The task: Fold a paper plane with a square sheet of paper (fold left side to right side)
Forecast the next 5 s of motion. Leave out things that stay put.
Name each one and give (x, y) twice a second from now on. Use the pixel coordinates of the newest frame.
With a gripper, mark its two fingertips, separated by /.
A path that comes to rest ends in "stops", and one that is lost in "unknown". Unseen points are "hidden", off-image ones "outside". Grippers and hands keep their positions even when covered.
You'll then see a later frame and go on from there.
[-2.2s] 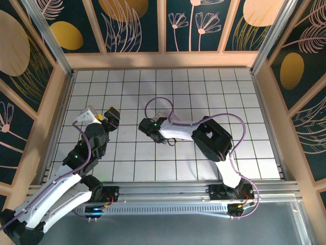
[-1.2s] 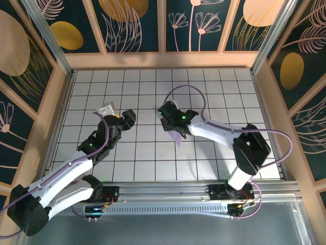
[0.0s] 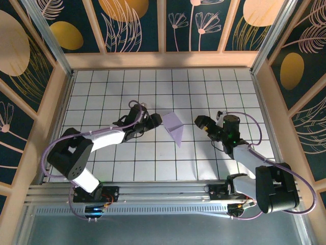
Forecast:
purple paper sheet: (174, 128) (174, 128) (174, 128) (173, 129) (172, 130) (172, 132) (172, 133) (173, 138) (174, 139) stops
robot's left gripper: (150, 123)/(159, 119) (162, 125)/(168, 122) (166, 124)/(166, 124) (163, 119)/(163, 119) (166, 123)/(166, 123) (165, 127)/(165, 127) (165, 128)/(165, 128) (152, 128)/(159, 128) (166, 137)/(174, 141) (172, 145)/(179, 151) (173, 146)/(175, 148)
robot's right gripper: (195, 120)/(204, 128) (197, 119)/(205, 127) (198, 120)/(205, 128) (187, 127)/(193, 129) (174, 129)/(178, 127) (174, 127)/(177, 125) (175, 124)/(176, 124) (179, 129)/(179, 129) (181, 129)/(182, 129) stops

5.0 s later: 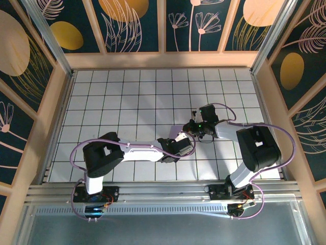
purple paper sheet: (176, 139) (177, 139) (177, 137) (177, 136) stops
robot's left gripper: (173, 146)/(175, 148) (174, 147)/(174, 147) (175, 144)/(175, 144) (177, 142)/(177, 142) (178, 141)/(178, 141) (179, 140)/(179, 140) (180, 139)/(180, 139) (179, 140)/(179, 140) (178, 142)/(179, 141) (174, 138)/(177, 136) (176, 136)/(177, 136)
robot's right gripper: (182, 131)/(182, 132) (190, 123)/(194, 125) (200, 123)/(204, 126) (193, 128)/(197, 130) (183, 130)/(187, 133) (183, 130)/(187, 132) (181, 128)/(185, 131) stops

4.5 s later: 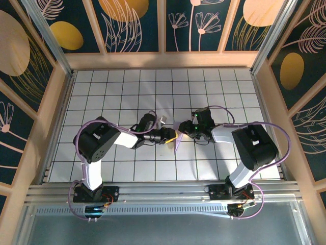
robot's left gripper: (174, 138)/(177, 136) (176, 136)/(177, 136) (175, 137)/(175, 137) (175, 137)/(175, 137) (175, 137)/(175, 137) (175, 137)/(175, 137) (175, 137)/(175, 137) (175, 137)/(175, 137) (175, 137)/(175, 137) (174, 136)/(175, 136) (171, 130)/(171, 129)

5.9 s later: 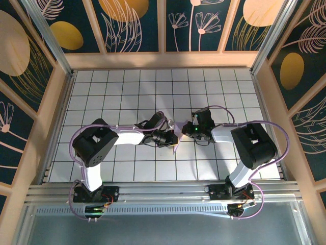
robot's right gripper: (183, 131)/(183, 131) (183, 131)/(183, 131) (183, 131)/(183, 132) (183, 127)/(183, 127) (178, 135)/(178, 135) (178, 136)/(178, 136) (182, 131)/(182, 131) (187, 125)/(187, 125) (194, 116)/(194, 116) (184, 132)/(184, 132) (178, 137)/(178, 137)

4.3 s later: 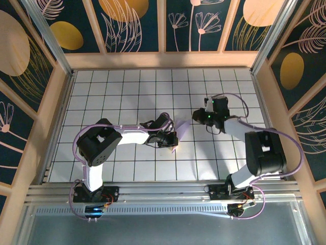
robot's right gripper: (192, 116)/(192, 116) (179, 137)/(179, 137) stops

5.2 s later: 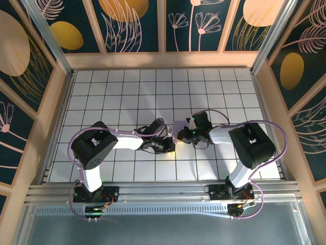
robot's right gripper: (177, 139)/(177, 139) (177, 139)/(177, 139) (177, 139)/(177, 139) (177, 139)/(177, 139) (177, 139)/(177, 139) (177, 138)/(177, 138) (177, 140)/(177, 140) (175, 142)/(175, 142) (178, 139)/(178, 139) (180, 132)/(180, 132) (180, 134)/(180, 134)

